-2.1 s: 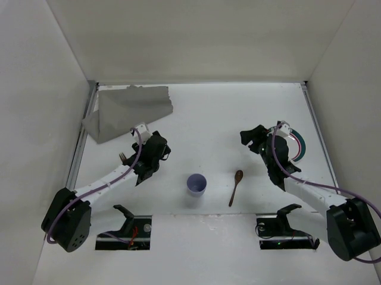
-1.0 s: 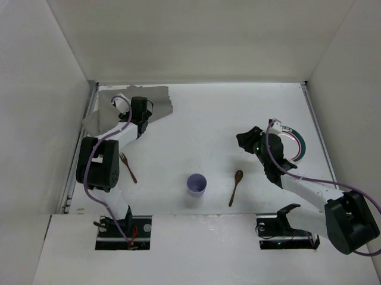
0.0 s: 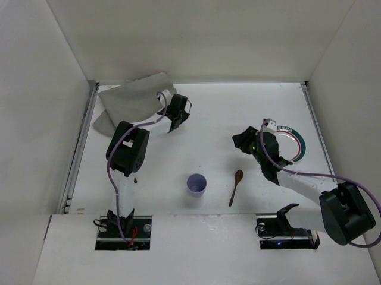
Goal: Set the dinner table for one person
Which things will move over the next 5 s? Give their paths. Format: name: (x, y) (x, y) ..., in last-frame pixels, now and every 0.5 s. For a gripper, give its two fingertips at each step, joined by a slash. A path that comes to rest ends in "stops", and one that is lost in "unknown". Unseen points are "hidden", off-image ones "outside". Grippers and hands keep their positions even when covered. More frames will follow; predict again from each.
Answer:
grey cloth placemat: (133, 102) (133, 102) (136, 100) (151, 105) (170, 118) (170, 117) (172, 117) (180, 119) (196, 123) (205, 126) (205, 126)
robot's left gripper: (182, 117)/(184, 115) (157, 113)/(165, 106) (135, 121)/(140, 117) (176, 120)/(177, 119) (162, 124)/(170, 118) (134, 134)/(139, 125) (135, 124)/(137, 122) (185, 95)/(187, 94) (233, 116)/(241, 118) (170, 132)/(179, 129) (148, 157)/(159, 152)
robot's right gripper: (233, 136)/(240, 139) (231, 137)/(239, 139) (231, 135)/(239, 138) (230, 136)/(238, 139) (230, 136)/(238, 139) (226, 136)/(238, 139) (224, 136)/(236, 140) (226, 133)/(237, 137) (246, 130)/(256, 137) (244, 137)/(254, 144) (244, 137)/(251, 143)

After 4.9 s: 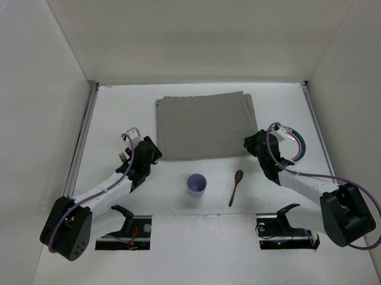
grey cloth placemat: (205, 126) (205, 126) (205, 126) (205, 126) (202, 128) (197, 130) stops
robot's left gripper: (146, 153)/(156, 148) (156, 156)/(161, 154) (147, 155)/(148, 154) (152, 156)/(159, 151) (154, 154)/(155, 153) (141, 155)/(143, 154) (136, 157)/(138, 154) (149, 155)/(155, 152) (160, 164)/(168, 163) (159, 159)/(168, 158) (160, 158)/(168, 157)
robot's right gripper: (246, 138)/(250, 141) (242, 136)/(250, 142) (240, 137)/(249, 143) (238, 136)/(247, 143) (237, 137)/(247, 143) (236, 137)/(246, 143) (240, 137)/(241, 138) (248, 142)/(251, 143) (280, 147)/(282, 148) (266, 153)/(266, 153) (280, 151)/(284, 158)

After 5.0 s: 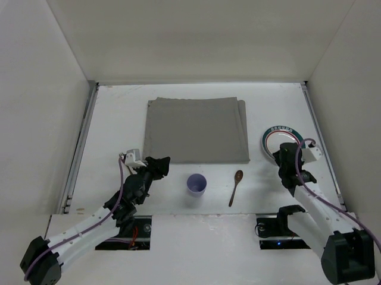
white plate with green rim: (284, 144) (284, 144) (283, 143) (282, 140) (274, 126) (220, 123) (199, 124) stops
robot's right gripper: (280, 151)/(284, 158) (290, 158)/(294, 168) (288, 157)/(290, 164) (289, 157)/(289, 158) (295, 144)/(295, 144) (232, 132)/(232, 132) (213, 127)/(215, 130) (217, 130)/(229, 136) (215, 144)/(221, 144) (205, 181)/(215, 175) (201, 182)/(207, 177)

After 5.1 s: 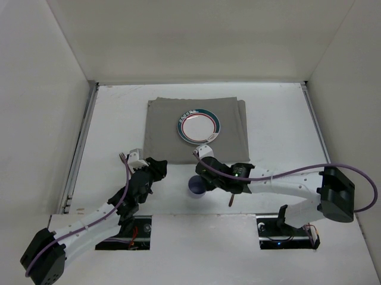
purple cup: (197, 186) (207, 147) (224, 110) (230, 105) stops
wooden spoon: (236, 187) (236, 187) (236, 187) (236, 187) (236, 187) (236, 187) (236, 187) (236, 187) (236, 186) (235, 169) (230, 140)
robot's left gripper: (159, 162)/(165, 160) (158, 162)/(165, 160) (161, 162)/(169, 161) (165, 159)/(173, 158) (166, 156)/(174, 154) (165, 157)/(174, 155) (163, 154)/(172, 152) stops
robot's right gripper: (203, 181)/(205, 180) (216, 143)/(216, 143) (236, 105)/(236, 105) (240, 102)/(240, 102) (238, 104)/(238, 104) (233, 102)/(244, 104) (237, 121)/(243, 122) (232, 181)/(241, 183) (233, 189)/(235, 189) (234, 168)/(235, 168) (229, 137)/(229, 137)

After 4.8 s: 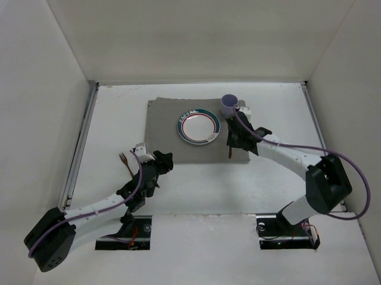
robot's left gripper: (161, 155)/(171, 153) (161, 155)/(171, 153) (161, 155)/(171, 153) (159, 154)/(165, 152) (128, 164)/(134, 161) (126, 175)/(132, 171) (128, 171)/(131, 169) (130, 170)/(132, 169) (136, 159)/(138, 158) (164, 140)/(166, 140) (163, 139)/(165, 139)
robot's right gripper: (231, 141)/(231, 141) (227, 140)/(228, 140) (226, 137)/(234, 137) (230, 133)/(231, 133) (228, 135)/(229, 136) (226, 138)/(228, 138) (225, 139)/(227, 139) (225, 139)/(227, 139) (226, 139)/(228, 139) (226, 138)/(229, 138) (232, 135)/(234, 135)

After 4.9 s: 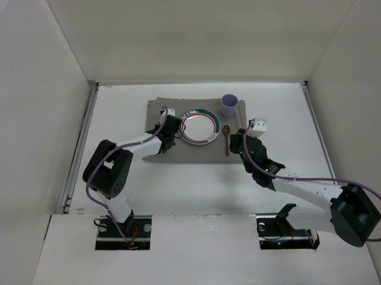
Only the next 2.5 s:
robot's left gripper: (164, 140)/(166, 140) (157, 139)/(166, 139) (150, 142)/(172, 138) (141, 170)/(161, 163) (139, 167)/(158, 158) (137, 169)/(157, 160)
robot's right gripper: (231, 135)/(234, 135) (234, 134)/(239, 135) (242, 132)/(253, 136) (256, 131)/(267, 139) stops

